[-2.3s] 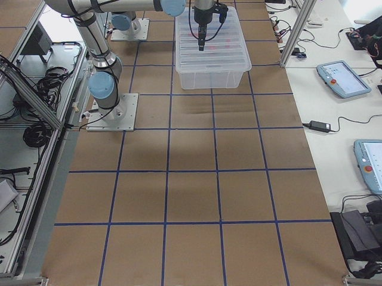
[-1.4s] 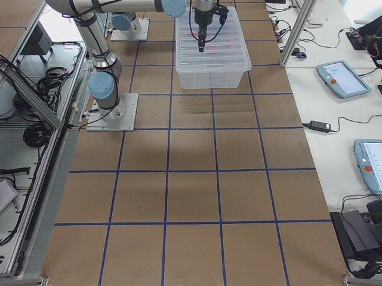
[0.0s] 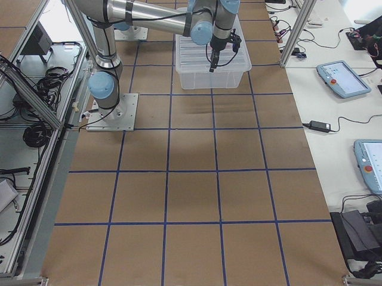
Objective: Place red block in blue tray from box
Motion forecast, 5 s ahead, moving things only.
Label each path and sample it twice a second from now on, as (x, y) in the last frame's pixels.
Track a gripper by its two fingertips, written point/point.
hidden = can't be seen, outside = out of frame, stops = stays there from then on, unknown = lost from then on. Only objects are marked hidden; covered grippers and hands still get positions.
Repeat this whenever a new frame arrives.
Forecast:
clear plastic box lid: (212, 39) (212, 39) (212, 39) (212, 39) (212, 39) (212, 40) (212, 42) (213, 48) (214, 54) (214, 58) (215, 62)
robot's left gripper: outside outside outside outside outside outside outside outside outside outside/(203, 2) (208, 8)/(208, 16)
robot's right gripper: (213, 60)/(212, 72) (215, 67)/(215, 79) (216, 68)/(216, 80) (215, 68)/(215, 80) (215, 68)/(215, 80) (215, 69)/(215, 82) (215, 72)/(216, 84) (217, 79)/(218, 91) (218, 86)/(219, 99) (218, 91)/(219, 105) (218, 96)/(220, 110)

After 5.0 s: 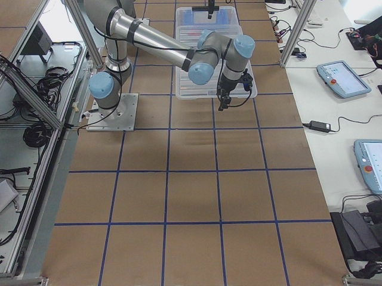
robot's left gripper: (209, 9)/(209, 17) (212, 18)/(212, 25) (211, 21)/(211, 29) (210, 26)/(210, 33) (209, 29)/(210, 36) (206, 33)/(207, 41) (207, 37)/(207, 41) (209, 33)/(209, 35) (211, 18)/(211, 21) (211, 2)/(212, 5) outside/(209, 2)
robot's right gripper: (218, 96)/(220, 110) (218, 98)/(220, 112) (219, 101)/(221, 116) (219, 101)/(221, 116) (221, 97)/(223, 111) (221, 84)/(223, 99) (216, 77)/(217, 91) (216, 75)/(216, 89) (216, 76)/(216, 90) (217, 80)/(217, 94) (218, 93)/(217, 107)

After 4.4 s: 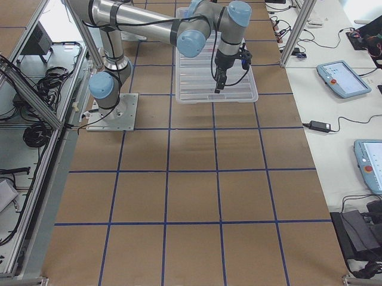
clear plastic box lid: (215, 66) (215, 66) (215, 66) (215, 65) (215, 65) (215, 65) (215, 59) (214, 51) (213, 44) (212, 41) (212, 39)
robot's left gripper: (212, 6)/(212, 9) outside/(210, 0) (207, 8)/(207, 11) (206, 9)/(206, 13) outside outside outside stops
robot's right gripper: (217, 79)/(217, 93) (217, 88)/(217, 102) (220, 102)/(220, 117) (221, 106)/(221, 121) (219, 106)/(218, 121) (218, 103)/(217, 117) (219, 97)/(217, 110) (219, 88)/(217, 100) (219, 79)/(216, 91) (218, 75)/(216, 86) (218, 73)/(216, 84)

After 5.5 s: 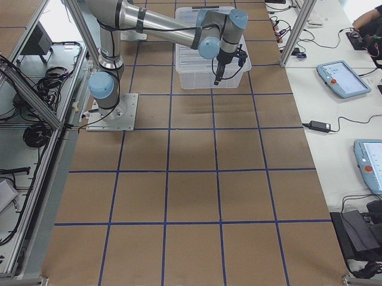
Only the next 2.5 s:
robot's right gripper: (218, 73)/(216, 84) (218, 73)/(216, 84) (219, 68)/(217, 79) (216, 54)/(213, 66) (205, 43)/(203, 55) (201, 41)/(199, 53)

